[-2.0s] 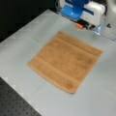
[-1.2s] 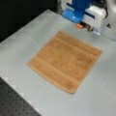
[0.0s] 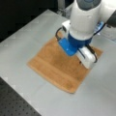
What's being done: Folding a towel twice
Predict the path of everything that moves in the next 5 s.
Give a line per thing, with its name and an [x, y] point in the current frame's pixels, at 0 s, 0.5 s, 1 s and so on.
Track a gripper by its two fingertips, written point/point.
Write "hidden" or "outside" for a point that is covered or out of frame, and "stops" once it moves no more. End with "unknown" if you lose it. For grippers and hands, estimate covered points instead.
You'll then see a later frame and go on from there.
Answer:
gripper: [71, 51]/[81, 64] [71, 63]/[81, 76] [72, 70]/[82, 84] [71, 78]/[80, 91] [70, 78]/[78, 93] [69, 80]/[76, 94] [70, 81]/[77, 96] [70, 83]/[76, 98] [69, 83]/[76, 98] stops

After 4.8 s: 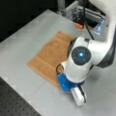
brown towel: [65, 61] [65, 61] [65, 61] [65, 60] [66, 59] [67, 57] [68, 55] [70, 54] [71, 53] [71, 52] [72, 51]
gripper: [69, 84]/[75, 98] [70, 86]/[75, 98] [70, 90]/[71, 91] [74, 86]/[74, 87] [76, 79]/[77, 80] [79, 70]/[79, 70] [82, 65]/[82, 66] [85, 61]/[85, 62] [87, 54]/[87, 55] [86, 51]/[87, 51] [91, 46]/[91, 46]

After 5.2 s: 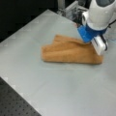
brown towel: [72, 51] [74, 50] [75, 50] [75, 50] [75, 50] stops
gripper: [92, 44]/[92, 44] [93, 41]/[94, 41] [95, 40]/[95, 41] [96, 41]/[96, 41] [96, 42]/[96, 42] [94, 41]/[97, 45] [95, 37]/[101, 47] [98, 33]/[106, 43] [99, 46]/[108, 58] [96, 58]/[106, 71] [96, 59]/[106, 72]

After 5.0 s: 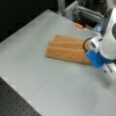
brown towel: [75, 51] [75, 51] [75, 51] [75, 51] [75, 51] [75, 51] [75, 51] [75, 51] [75, 51] [73, 51] [71, 50]
gripper: [96, 59]/[106, 72] [97, 58]/[107, 71] [91, 57]/[102, 68] [91, 56]/[101, 67] [92, 57]/[101, 68] [93, 57]/[102, 68] [94, 57]/[102, 68] [95, 60]/[100, 66] [97, 63]/[98, 64] [93, 62]/[93, 62] [87, 58]/[88, 58]

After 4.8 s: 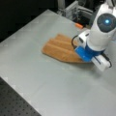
brown towel: [72, 50] [69, 49] [67, 47] [64, 46] [61, 46] [60, 46] [58, 47] [56, 47] [54, 47] [54, 48] [56, 48]
gripper: [89, 60]/[90, 61] [83, 49]/[84, 50] [76, 41]/[77, 42] [65, 39]/[65, 40] [57, 38]/[58, 38] [50, 40]/[51, 41] [44, 44]/[45, 44] [41, 48]/[42, 48] [38, 50]/[39, 50] [38, 50]/[42, 51] [36, 49]/[47, 51]

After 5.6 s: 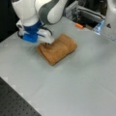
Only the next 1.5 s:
gripper: [36, 43]/[47, 46] [37, 38]/[49, 42] [43, 36]/[55, 41] [52, 41]/[65, 46]

